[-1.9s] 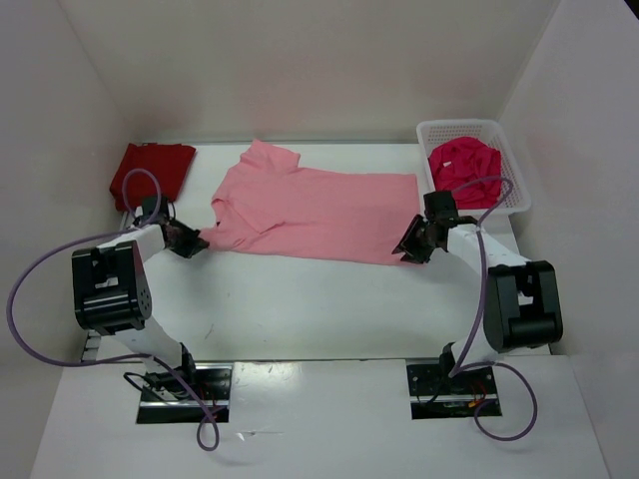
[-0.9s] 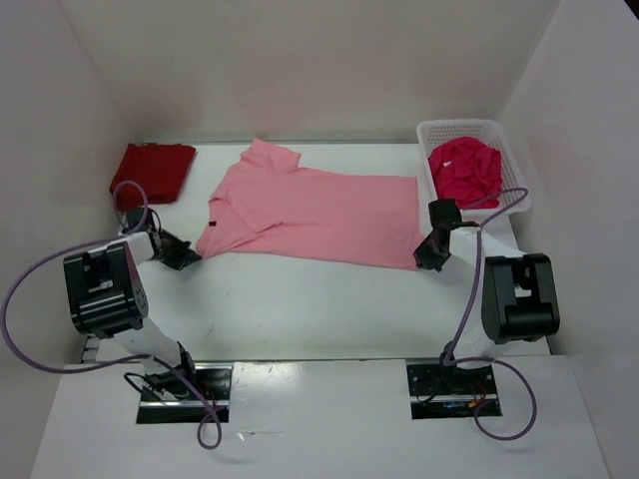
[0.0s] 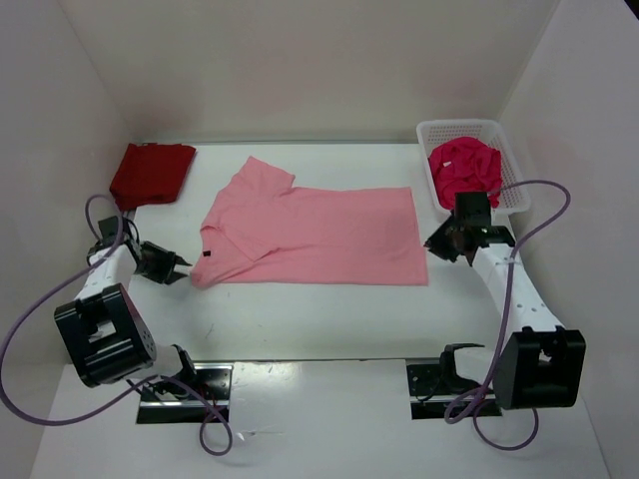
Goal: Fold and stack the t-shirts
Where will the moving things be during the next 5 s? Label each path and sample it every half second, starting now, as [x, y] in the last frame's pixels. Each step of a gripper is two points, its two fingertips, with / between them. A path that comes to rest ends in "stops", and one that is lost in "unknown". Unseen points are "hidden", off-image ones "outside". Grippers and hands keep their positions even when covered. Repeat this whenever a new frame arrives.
robot's left gripper: [186, 275]/[190, 265] [208, 253]/[214, 246] [205, 255]/[212, 247] [205, 248]/[213, 240] [215, 260]/[222, 252] [216, 268]/[223, 260] [217, 272]/[224, 264] stops
robot's right gripper: [425, 245]/[428, 248] [292, 249]/[293, 249] [254, 251]/[265, 250] [247, 261]/[257, 260] [252, 257]/[256, 256] [248, 255]/[256, 254] [254, 256]/[257, 256] [258, 255]/[258, 255] [259, 242]/[259, 242] [263, 245]/[278, 243] [248, 254]/[257, 251]

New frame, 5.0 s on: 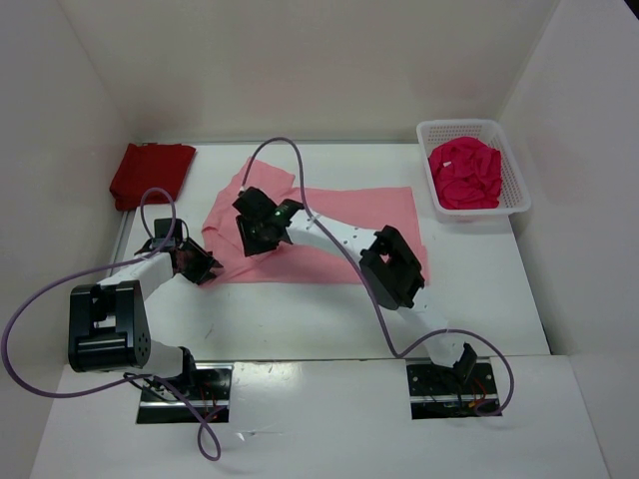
robot's left gripper: [214, 274]/[220, 266] [214, 274]/[220, 266] [214, 274]/[220, 266] [214, 274]/[220, 266] [211, 267]/[217, 259] [208, 269]/[217, 258] [210, 277]/[217, 269] [210, 277]/[218, 268] [210, 276]/[213, 273] [206, 276]/[208, 274] [234, 250]/[236, 248]
robot's right gripper: [248, 254]/[257, 251] [255, 260]/[264, 257] [260, 256]/[260, 256] [289, 221]/[289, 221] [285, 224]/[285, 224] [218, 228]/[232, 226] [240, 236]/[250, 233] [236, 239]/[248, 235] [238, 230]/[238, 230] [242, 209]/[252, 207] [265, 217]/[265, 217]

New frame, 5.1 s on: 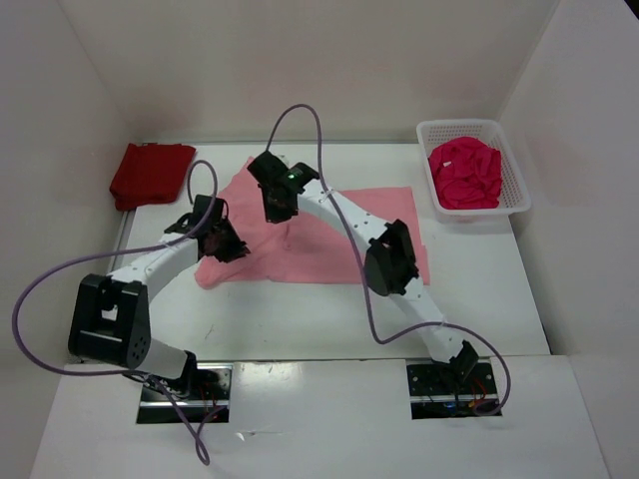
pink t-shirt: [309, 230] [310, 230] [301, 241] [299, 258] [300, 261] [301, 264] [302, 265] [302, 265] [302, 264] [302, 257] [302, 255]
robot's left gripper: [244, 253]/[247, 251] [252, 256]/[255, 254] [242, 277]/[246, 273] [236, 291]/[244, 283] [226, 186]/[231, 183] [224, 186]/[235, 181] [231, 187]/[239, 184] [232, 188]/[232, 188] [233, 192]/[233, 192] [237, 160]/[237, 160] [236, 192]/[236, 192]
robot's right gripper: [276, 220]/[276, 220] [365, 241]/[365, 241] [366, 267]/[366, 267] [372, 295]/[373, 296] [359, 260]/[359, 260] [354, 262]/[355, 262] [351, 257]/[352, 258] [368, 223]/[375, 226] [400, 209]/[409, 214] [402, 204]/[409, 208] [399, 210]/[408, 213]

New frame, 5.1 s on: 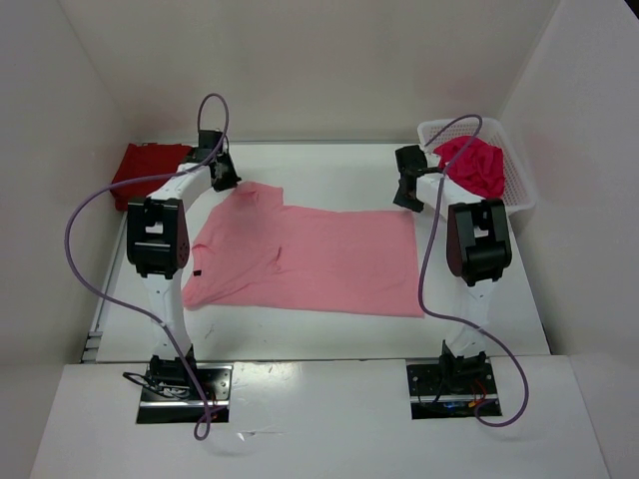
pink t-shirt: [302, 255] [301, 255] [301, 255] [301, 258] [301, 266] [302, 273] stops
robot's left gripper: [236, 185]/[236, 185] [238, 188]/[238, 188] [239, 191]/[239, 191] [227, 190]/[227, 190] [205, 210]/[205, 210] [202, 238]/[202, 238] [197, 243]/[202, 240] [218, 240]/[223, 237] [211, 251]/[216, 245] stops
robot's right gripper: [405, 206]/[413, 209] [407, 211]/[412, 213] [408, 211]/[408, 211] [413, 216]/[413, 216] [417, 244]/[417, 244] [420, 249]/[420, 249] [419, 247]/[420, 248] [304, 240]/[304, 240] [255, 240]/[265, 240] [241, 239]/[251, 239] [240, 246]/[254, 245]

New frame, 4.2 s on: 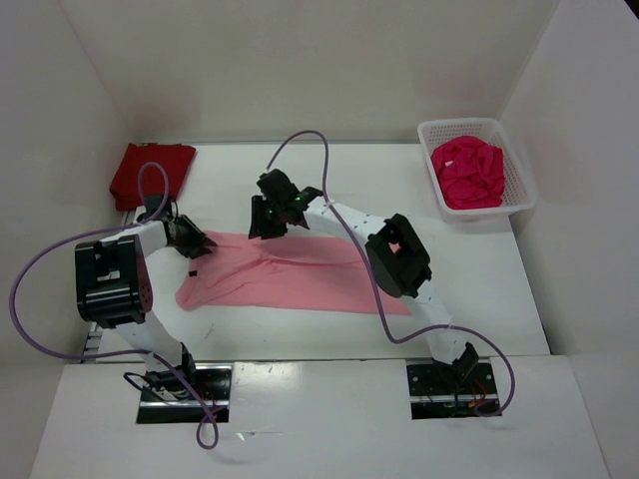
robot's right gripper: [250, 238]/[260, 238] [240, 248]/[249, 247] [242, 245]/[256, 243] [246, 250]/[251, 249] [259, 256]/[259, 256] [278, 280]/[279, 280] [261, 262]/[261, 262] [236, 254]/[236, 254] [235, 269]/[235, 269] [236, 283]/[236, 283] [234, 306]/[234, 306]

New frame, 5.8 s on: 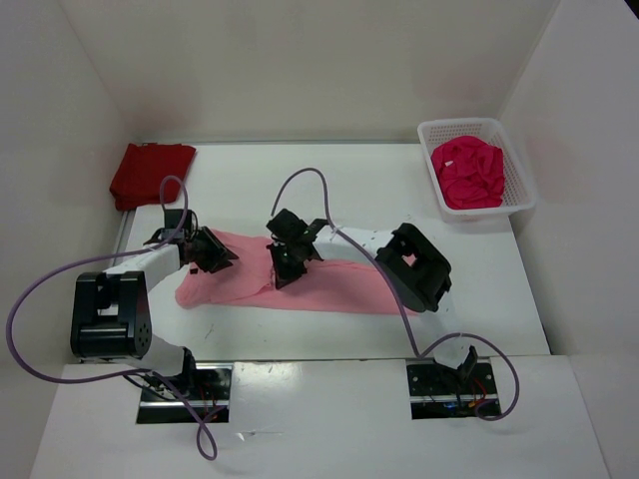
pink t-shirt: [299, 274] [299, 274] [299, 274] [299, 274] [298, 274] [316, 258] [343, 236] [346, 233] [346, 233] [335, 238] [318, 246]
robot's left gripper: [232, 262]/[237, 257] [231, 262]/[236, 257] [229, 259]/[234, 254] [223, 240]/[229, 236] [222, 247]/[227, 242] [228, 233]/[234, 228] [281, 268]/[286, 265] [337, 308]/[361, 302] [362, 315]/[366, 313] [341, 312]/[341, 312] [274, 334]/[276, 333]
robot's right gripper: [277, 286]/[277, 286] [266, 278]/[266, 278] [271, 283]/[271, 283] [233, 230]/[239, 228] [244, 238]/[255, 236] [248, 242]/[248, 242] [336, 167]/[342, 171] [377, 144]/[383, 148] [381, 188]/[387, 192] [381, 204]/[387, 208] [353, 281]/[356, 282]

